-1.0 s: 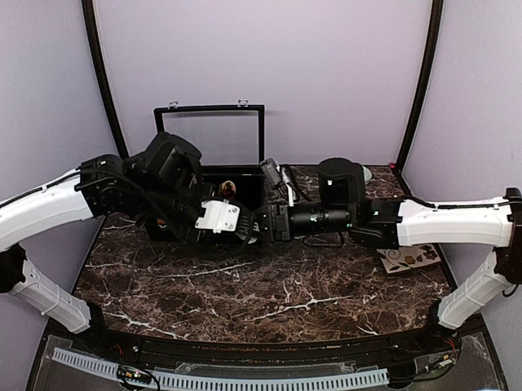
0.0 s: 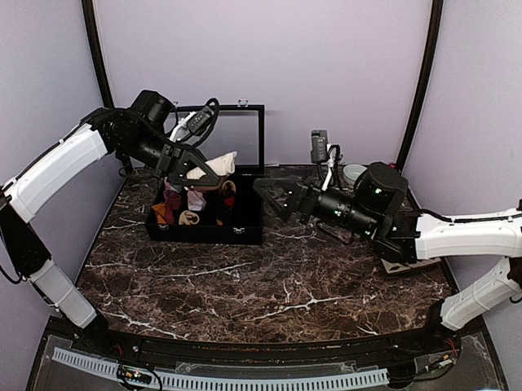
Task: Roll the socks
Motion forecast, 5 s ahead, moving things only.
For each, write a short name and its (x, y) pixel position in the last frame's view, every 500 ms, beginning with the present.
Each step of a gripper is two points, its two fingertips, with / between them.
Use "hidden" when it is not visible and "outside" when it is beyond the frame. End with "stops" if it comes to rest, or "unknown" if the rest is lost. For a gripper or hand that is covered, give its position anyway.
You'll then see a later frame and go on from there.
cream and brown rolled sock: (211, 170) (208, 170) (205, 169) (203, 171) (234, 155) (248, 180) (247, 182) (246, 179) (245, 183) stops
robot's left gripper: (220, 181)/(218, 181) (214, 180)/(211, 180) (213, 179)/(210, 179) (213, 179)/(209, 180) (173, 176)/(181, 184) (152, 196)/(160, 198) (154, 205)/(162, 207) (156, 209)/(163, 210) (156, 208)/(163, 209) (148, 200)/(157, 205) (131, 208)/(151, 215)
robot's right gripper: (256, 182)/(271, 172) (226, 163)/(239, 156) (210, 170)/(216, 164) (209, 163)/(210, 163) (239, 145)/(241, 144) (249, 179)/(251, 178) (249, 183)/(251, 182) (248, 175)/(250, 174) (244, 187)/(253, 182) (244, 167)/(269, 156) (337, 196)/(370, 192)

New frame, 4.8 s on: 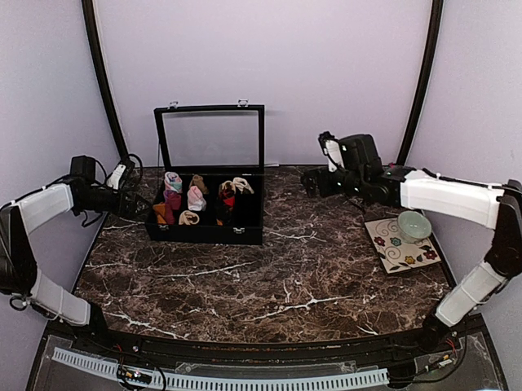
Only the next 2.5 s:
robot's left gripper: (135, 200)/(152, 207) (135, 215)/(156, 222) (135, 205)/(157, 213) (140, 205)/(162, 215) (123, 207)/(148, 211) (122, 207)/(148, 211)
robot's right gripper: (302, 178)/(333, 171) (403, 220)/(435, 227) (403, 205)/(433, 212) (397, 207)/(426, 211) (400, 201)/(428, 206) (399, 201)/(427, 206)

